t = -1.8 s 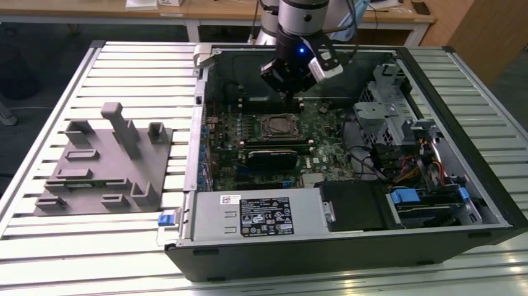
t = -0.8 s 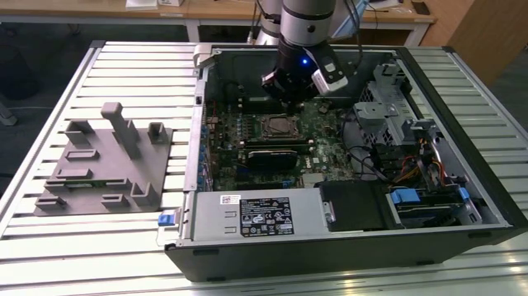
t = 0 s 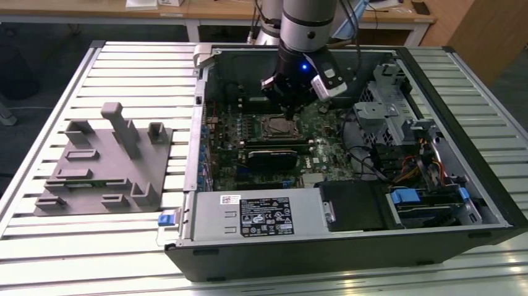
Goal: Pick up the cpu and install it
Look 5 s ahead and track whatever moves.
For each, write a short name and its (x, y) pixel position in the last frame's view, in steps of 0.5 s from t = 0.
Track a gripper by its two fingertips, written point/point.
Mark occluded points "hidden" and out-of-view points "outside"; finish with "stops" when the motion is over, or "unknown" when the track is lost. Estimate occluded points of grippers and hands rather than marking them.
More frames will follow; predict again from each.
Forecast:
gripper: (288, 120)/(288, 120) (288, 125)/(288, 125) (288, 127)/(288, 127) (284, 128)/(284, 128) (283, 131)/(282, 131) (279, 132)/(279, 132) (275, 134)/(275, 134) (275, 135)/(274, 135) (274, 137)/(274, 137) (273, 139)/(272, 139) (272, 141)/(272, 141)

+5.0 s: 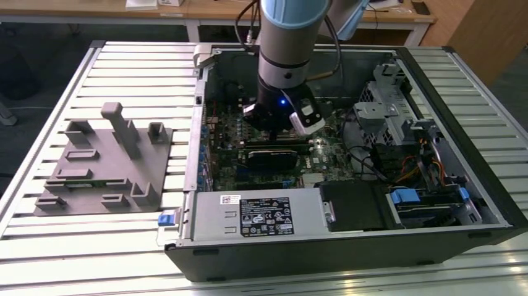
gripper: (272, 141)/(272, 141) (272, 143)/(271, 143) (269, 144)/(268, 144) (267, 144)/(267, 144) (266, 144)/(266, 144) (266, 144)/(265, 144) (265, 143)/(265, 143) stops

